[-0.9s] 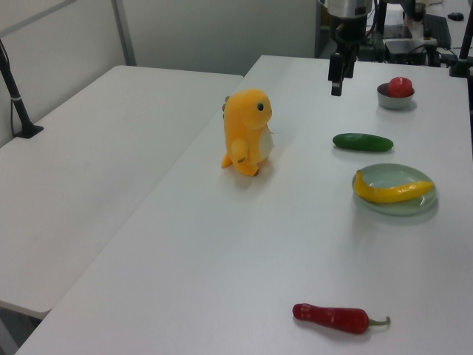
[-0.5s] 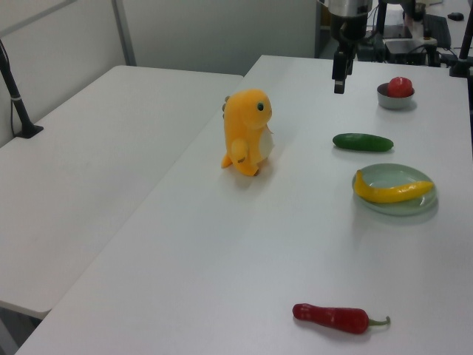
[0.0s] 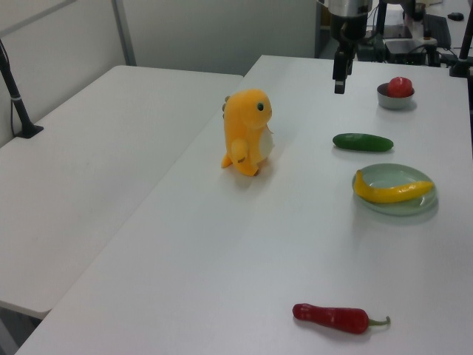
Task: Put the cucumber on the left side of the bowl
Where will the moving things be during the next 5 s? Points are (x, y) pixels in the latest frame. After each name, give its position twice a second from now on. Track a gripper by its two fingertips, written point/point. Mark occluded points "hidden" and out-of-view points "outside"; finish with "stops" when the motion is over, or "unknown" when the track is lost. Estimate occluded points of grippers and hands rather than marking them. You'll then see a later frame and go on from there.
green cucumber: (363, 143) (363, 143) (363, 143) (363, 143) (363, 143) (363, 143) (362, 143) (363, 140) (374, 128) (389, 116) (392, 111)
gripper: (347, 76)/(340, 94) (353, 80)/(346, 98) (364, 91)/(358, 111) (369, 96)/(365, 116) (365, 111)/(362, 131) (365, 122)/(362, 142) (364, 136)/(362, 152) (363, 138)/(362, 148) (374, 125)/(374, 134) (391, 112)/(390, 121) (393, 107)/(392, 116)

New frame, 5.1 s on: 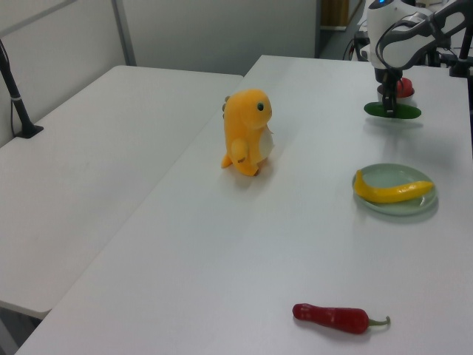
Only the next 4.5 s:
green cucumber: (392, 110) (395, 110) (399, 108) (400, 109) stops
gripper: (394, 107)/(392, 116) (396, 107)/(394, 115) (400, 104)/(398, 113) (401, 97)/(398, 111) (394, 90)/(389, 108) (380, 73)/(369, 89) (370, 65)/(355, 77) (355, 82)/(341, 96) (352, 90)/(341, 105) (350, 94)/(341, 109)

